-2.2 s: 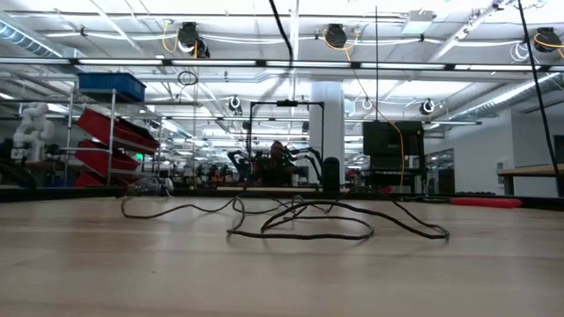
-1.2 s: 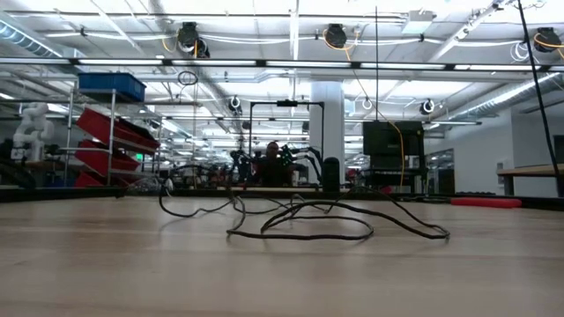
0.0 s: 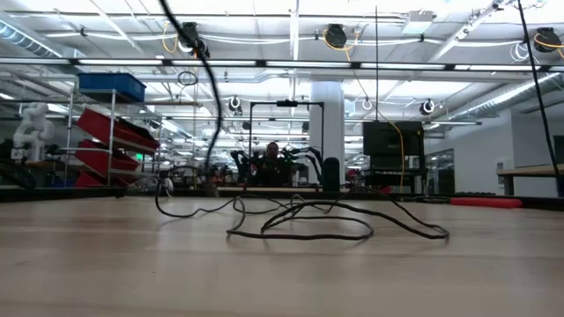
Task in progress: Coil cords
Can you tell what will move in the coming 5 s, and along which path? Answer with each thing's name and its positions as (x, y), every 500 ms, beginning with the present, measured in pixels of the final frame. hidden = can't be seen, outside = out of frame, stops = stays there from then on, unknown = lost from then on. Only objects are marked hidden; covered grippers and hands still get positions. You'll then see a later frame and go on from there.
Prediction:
black cord: (271, 195) (247, 197) (252, 205) (258, 214) (263, 221) stops

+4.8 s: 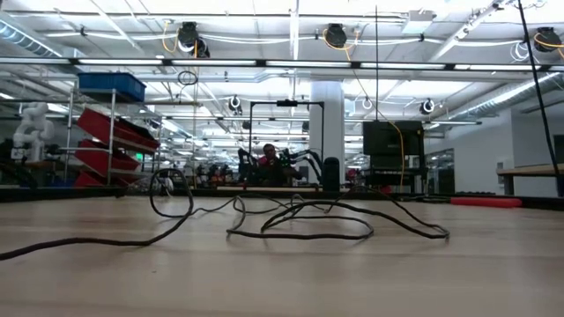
black cord: (263, 221) (261, 219) (259, 218) (255, 211) (257, 195) (264, 195) (251, 195) (257, 195) (253, 195) (257, 197) (275, 205)

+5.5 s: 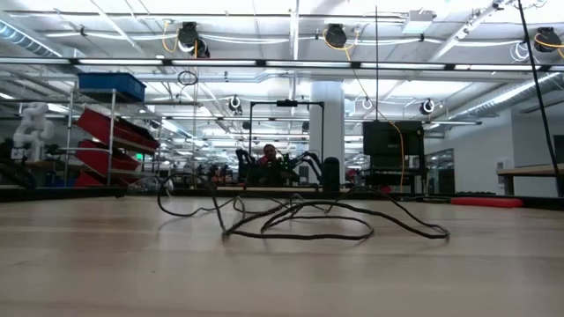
black cord: (293, 213) (251, 195) (248, 195) (245, 195) (241, 199) (257, 215) (258, 215) (264, 215) stops

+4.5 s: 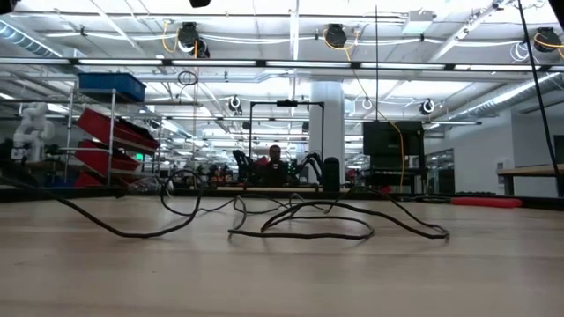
black cord: (264, 215) (264, 215) (264, 215) (271, 208) (279, 201) (287, 194) (287, 193) (286, 192) (283, 192) (274, 192) (271, 193)

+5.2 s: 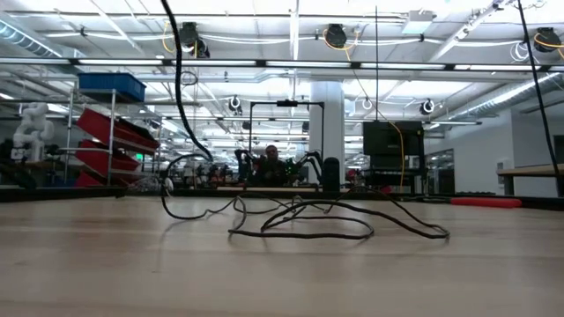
black cord: (271, 193) (271, 195) (277, 196) (272, 200) (263, 205) (254, 209) (254, 209) (264, 204) (277, 195) (280, 190) (280, 189)

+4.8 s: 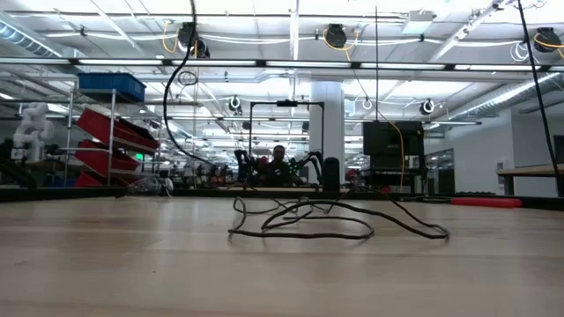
black cord: (282, 188) (276, 190) (276, 196) (268, 195) stops

